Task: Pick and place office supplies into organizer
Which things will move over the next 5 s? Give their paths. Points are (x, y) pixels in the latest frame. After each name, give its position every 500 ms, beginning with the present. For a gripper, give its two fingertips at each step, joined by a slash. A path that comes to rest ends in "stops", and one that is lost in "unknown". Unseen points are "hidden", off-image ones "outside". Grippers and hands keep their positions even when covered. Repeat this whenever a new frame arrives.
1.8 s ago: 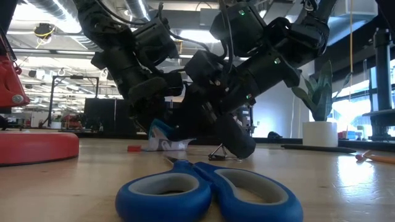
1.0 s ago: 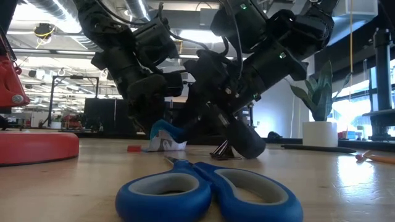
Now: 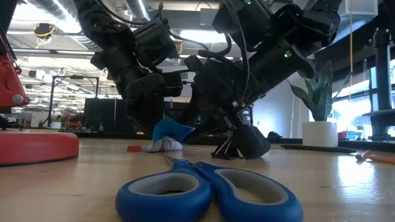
blue sticky note pad: (170, 135) (175, 134) (178, 138) (185, 147) (181, 142) (177, 139) (176, 139) (175, 139) (176, 139) (199, 120) (224, 102)
robot's left gripper: (157, 160)/(157, 160) (156, 160)/(156, 160) (156, 160)/(156, 160) (156, 160)/(156, 160) (155, 160)/(155, 160) (154, 160)/(154, 160) (154, 160)/(154, 160) (154, 160)/(154, 160) (154, 160)/(154, 160) (154, 146)/(154, 146) (161, 140)/(161, 140)
robot's right gripper: (192, 156)/(185, 144) (195, 152)/(188, 142) (190, 153)/(183, 143) (199, 153)/(193, 146) (189, 149)/(184, 143) (182, 130)/(177, 124) (178, 127)/(173, 121) (176, 125)/(171, 118) (179, 125)/(178, 124) (199, 100)/(198, 100) (228, 89)/(228, 89)

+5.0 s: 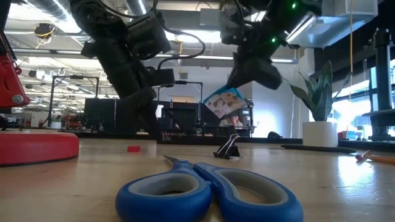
blue sticky note pad: (224, 102) (223, 101) (219, 105) (219, 112) (218, 121) (217, 126) (216, 127) (216, 129) stops
robot's right gripper: (228, 89)/(228, 89) (226, 91)/(226, 91) (220, 94)/(220, 94) (219, 101)/(219, 101) (218, 114)/(218, 114) (216, 118)/(216, 118) (213, 117)/(213, 116) (212, 117)/(213, 116) (210, 119)/(210, 118) (208, 120)/(208, 119) (206, 120)/(207, 118)

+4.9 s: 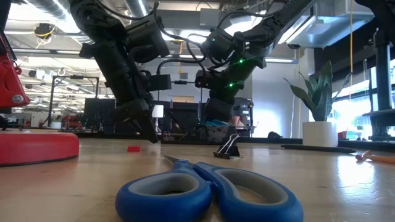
blue sticky note pad: (217, 131) (218, 130) (220, 137) (221, 139) stops
robot's left gripper: (155, 142)/(155, 142) (155, 142)/(155, 142) (152, 143)/(152, 143) (152, 143)/(152, 143) (150, 144)/(150, 144) (150, 144)/(150, 144) (149, 144)/(149, 145) (145, 146)/(145, 146) (145, 145)/(145, 145) (145, 145)/(148, 146) (172, 123)/(178, 119)
robot's right gripper: (206, 121)/(207, 119) (209, 118)/(211, 114) (204, 114)/(206, 110) (208, 120)/(210, 118) (211, 132)/(212, 130) (212, 143)/(214, 141) (209, 137)/(211, 135) (217, 123)/(219, 122) (232, 100)/(234, 99) (266, 91)/(266, 91) (281, 100)/(280, 99)

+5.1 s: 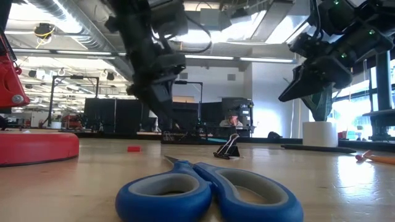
robot's left gripper: (164, 119)/(171, 116) (137, 124)/(146, 123) (128, 133)/(140, 132) (124, 132)/(137, 129) (126, 136)/(142, 135) (122, 149)/(139, 149) (116, 150)/(129, 150) (120, 150)/(138, 149) (122, 150)/(134, 150) (117, 149)/(125, 149) (119, 150)/(129, 150)

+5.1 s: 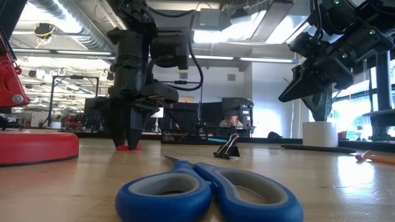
red eraser: (130, 148) (130, 148) (130, 148) (157, 132) (173, 122) (178, 118) (179, 121) (179, 128) (177, 136) stops
robot's left gripper: (119, 150)/(130, 150) (116, 156)/(124, 157) (121, 152)/(125, 153) (151, 129)/(154, 130) (174, 121)/(177, 121) (175, 117)/(177, 119) (174, 122)/(176, 124) (174, 127)/(175, 130) (173, 127)/(176, 131) (186, 111)/(189, 112) (215, 106)/(216, 104)
robot's right gripper: (282, 101)/(280, 100) (282, 100)/(280, 99) (282, 100)/(280, 99) (281, 99)/(279, 98) (279, 96)/(277, 96) (279, 96)/(277, 95) (278, 96)/(277, 95) (278, 96)/(277, 95) (278, 96)/(277, 95) (279, 93)/(277, 94) (281, 86)/(279, 91)

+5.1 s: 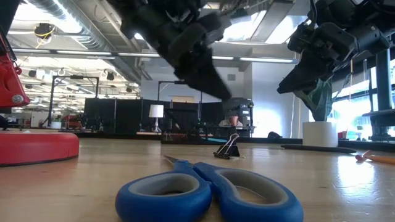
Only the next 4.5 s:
black binder clip: (228, 149) (228, 149) (228, 149) (228, 149) (228, 149) (228, 148) (228, 146) (225, 138) (209, 128) (190, 117)
robot's left gripper: (227, 100)/(228, 97) (236, 127)/(237, 121) (235, 137)/(234, 130) (236, 139)/(236, 131) (236, 140)/(236, 133) (236, 139)/(236, 135) (234, 140)/(233, 138) (233, 132)/(233, 132) (207, 115)/(207, 115) (193, 111)/(193, 111)

